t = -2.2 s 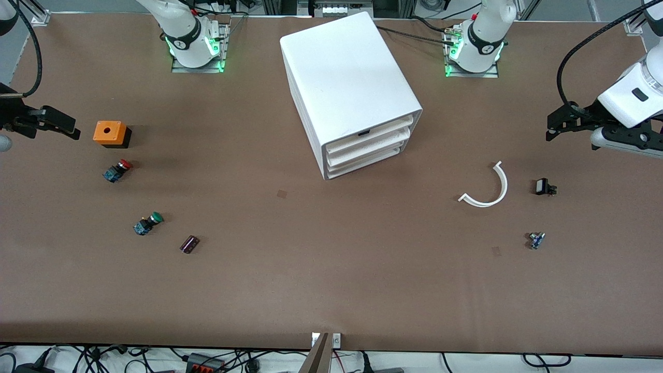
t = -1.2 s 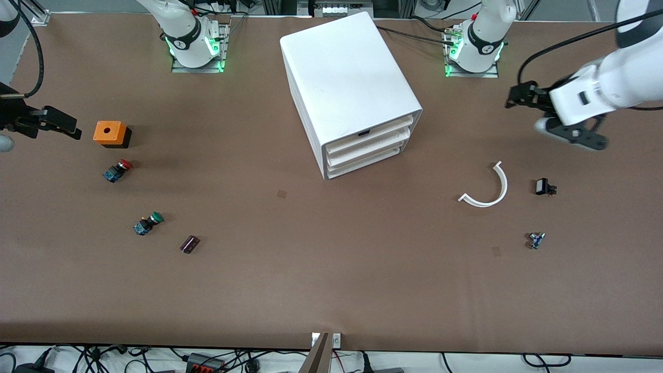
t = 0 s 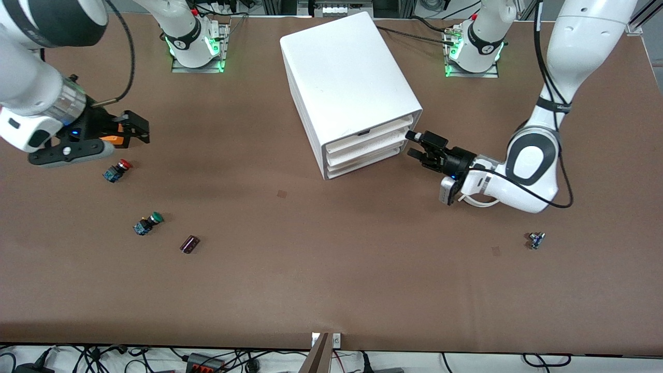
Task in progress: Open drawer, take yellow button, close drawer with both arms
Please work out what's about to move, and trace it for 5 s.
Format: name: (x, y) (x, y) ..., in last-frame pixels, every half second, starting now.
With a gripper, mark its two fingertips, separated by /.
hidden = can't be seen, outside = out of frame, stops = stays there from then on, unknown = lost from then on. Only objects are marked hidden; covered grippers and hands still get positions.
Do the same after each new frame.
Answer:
white top drawer: (356, 99) (356, 99) (357, 101) (372, 137) (377, 147) stops
robot's left gripper: (406, 134)/(407, 150) (387, 121)/(387, 133) (385, 127)/(385, 130) (401, 167)/(401, 169) (414, 179)/(414, 190) (458, 165)/(475, 181) (489, 176)/(524, 191) (520, 189)/(559, 202) stops
robot's right gripper: (107, 148)/(146, 141) (153, 163)/(191, 152) (200, 173)/(237, 158) (251, 186)/(287, 170) (293, 195)/(329, 178) (327, 195)/(362, 178) (361, 178)/(394, 162) (367, 180)/(397, 166) (371, 180)/(396, 168) (377, 178)/(392, 171) (378, 178)/(391, 172)

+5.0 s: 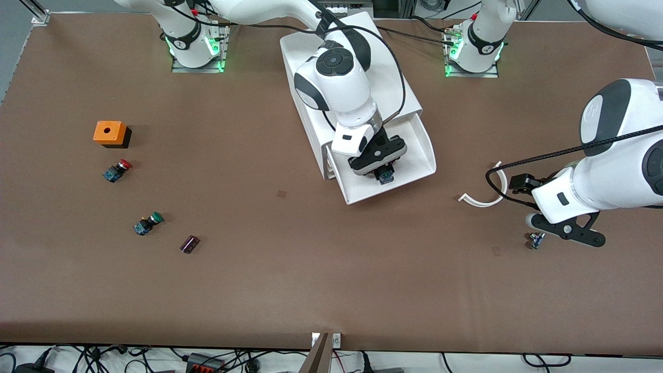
white top drawer: (377, 147) (377, 147) (377, 147) (377, 147) (376, 146) (369, 129) (362, 112) (356, 99) stops
yellow push button: (382, 169) (376, 172) (365, 178) (307, 200) (242, 218) (236, 214) (229, 209) (225, 206) stops
robot's left gripper: (515, 190)/(554, 202) (507, 191)/(547, 199) (485, 194)/(522, 191) (440, 213)/(473, 205) (395, 208)/(426, 200) (379, 198)/(409, 188) (364, 164)/(394, 158) (361, 145)/(391, 139) (378, 157)/(411, 154) (462, 174)/(501, 176) (545, 152)/(588, 162)
robot's right gripper: (378, 178)/(391, 172) (381, 179)/(395, 172) (359, 184)/(375, 179) (299, 209)/(316, 206) (229, 226)/(244, 227) (211, 222)/(225, 221) (215, 225)/(227, 223) (219, 217)/(231, 214) (219, 216)/(230, 212) (205, 218)/(232, 210) (179, 219)/(209, 213)

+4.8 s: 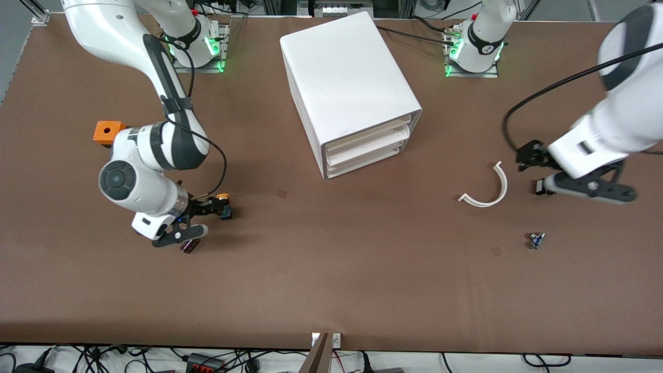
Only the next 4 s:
robot's left gripper: (523, 166)/(565, 175) (544, 138)/(587, 148) (543, 140)/(584, 149) (544, 132)/(584, 140) stops
robot's right gripper: (187, 221)/(217, 213) (153, 213)/(186, 209) (93, 198)/(130, 197) (46, 187)/(86, 189) (3, 170)/(45, 174) (20, 161)/(61, 163) (31, 141)/(72, 143) (34, 137)/(74, 139) (31, 134)/(72, 136)

